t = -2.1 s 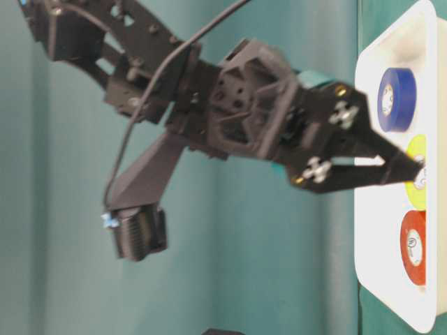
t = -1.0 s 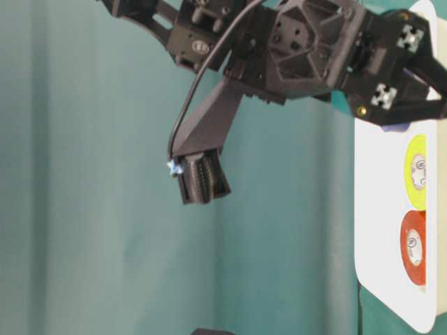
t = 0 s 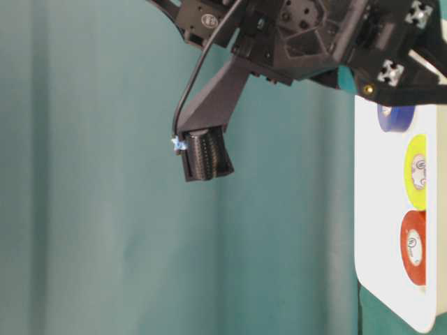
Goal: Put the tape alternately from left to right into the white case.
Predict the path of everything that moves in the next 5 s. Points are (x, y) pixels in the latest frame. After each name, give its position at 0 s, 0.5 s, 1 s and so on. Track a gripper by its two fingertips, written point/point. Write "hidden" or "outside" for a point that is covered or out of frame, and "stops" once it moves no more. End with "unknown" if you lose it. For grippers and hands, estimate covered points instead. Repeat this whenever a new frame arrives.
white tape roll: hidden hidden hidden hidden hidden hidden hidden hidden (365, 261) (350, 204) (353, 182)
robot's left gripper: outside outside outside outside outside outside outside outside (345, 253)/(347, 254) (330, 193)/(332, 192) (338, 180)/(340, 179)
robot's right gripper: outside/(428, 86) outside/(430, 90) outside/(444, 85) outside/(445, 85) outside/(446, 84) outside/(446, 85) outside/(446, 84) outside/(446, 87) outside/(446, 91) stops

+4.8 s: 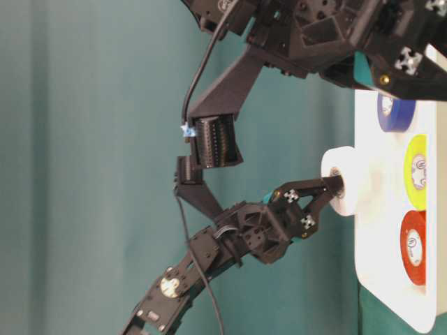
white tape roll: (346, 181) (364, 184) (389, 179) (395, 178) stops
robot's left gripper: (328, 180)/(330, 179) (346, 180)/(349, 180) (344, 180)/(354, 177) (329, 179)/(359, 173) (311, 186)/(339, 180) (310, 232)/(343, 244) (320, 295)/(359, 330) outside outside outside outside
robot's right gripper: outside/(446, 92) outside/(445, 93) outside/(443, 95) outside/(443, 94) outside/(443, 94) outside/(442, 94) outside/(441, 95) outside/(439, 96) outside/(438, 99) outside/(442, 74) outside

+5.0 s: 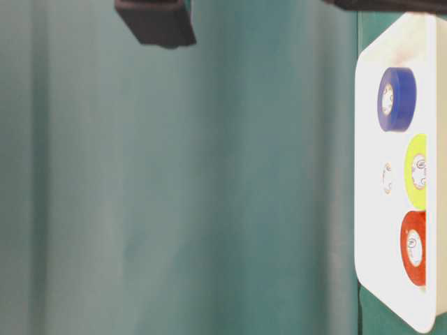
teal tape roll: hidden hidden hidden hidden hidden hidden hidden hidden (375, 144) (352, 190) (347, 219)
robot's right gripper: outside outside outside outside outside outside outside (418, 61)/(407, 65) (356, 151)/(349, 145) (329, 205)/(324, 196) (325, 222)/(322, 213)

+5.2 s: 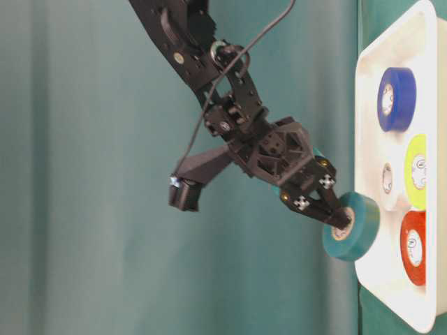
teal tape roll: (351, 227) (352, 230) (354, 233) (375, 237) (395, 241) stops
robot's left gripper: outside outside outside outside outside outside outside outside outside outside (418, 301)/outside
robot's right gripper: (335, 229)/(331, 220) (337, 232)/(333, 222) (335, 235)/(330, 226) (345, 246)/(331, 217) (346, 245)/(332, 216) (351, 234)/(336, 207) (350, 208)/(332, 188) (377, 143)/(351, 140) (390, 88)/(360, 100) (389, 88)/(359, 100) (394, 84)/(363, 96)

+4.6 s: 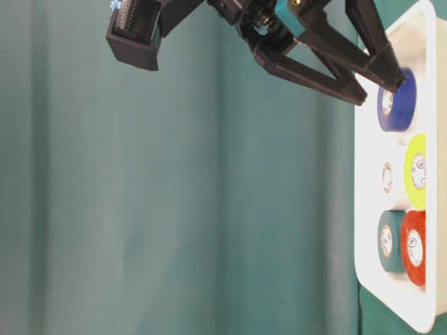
black tape roll: hidden hidden hidden hidden hidden hidden hidden hidden (446, 243) (405, 222) (371, 200)
robot's left gripper: outside (438, 293)/outside outside outside outside outside outside outside outside (387, 212)/(389, 212) (347, 197)/(348, 196)
robot's right gripper: (390, 88)/(360, 100) (397, 82)/(365, 95) (406, 73)/(373, 88) (410, 70)/(376, 85) (410, 70)/(376, 85) (411, 69)/(377, 84) (411, 69)/(377, 84) (412, 68)/(378, 84) (414, 67)/(379, 82) stops

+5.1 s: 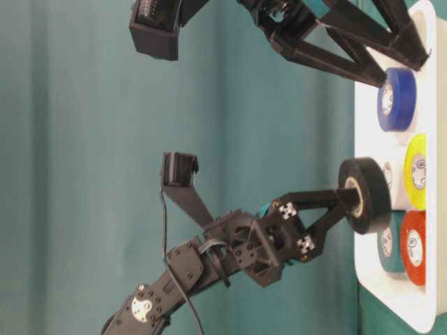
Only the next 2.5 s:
black tape roll: (365, 195) (372, 154) (377, 120) (401, 98) (419, 94) (420, 94)
robot's left gripper: (347, 193)/(349, 192) (354, 152)/(356, 151) (351, 109)/(353, 108) (348, 103)/(365, 96) (341, 104)/(374, 90) (345, 108)/(380, 97)

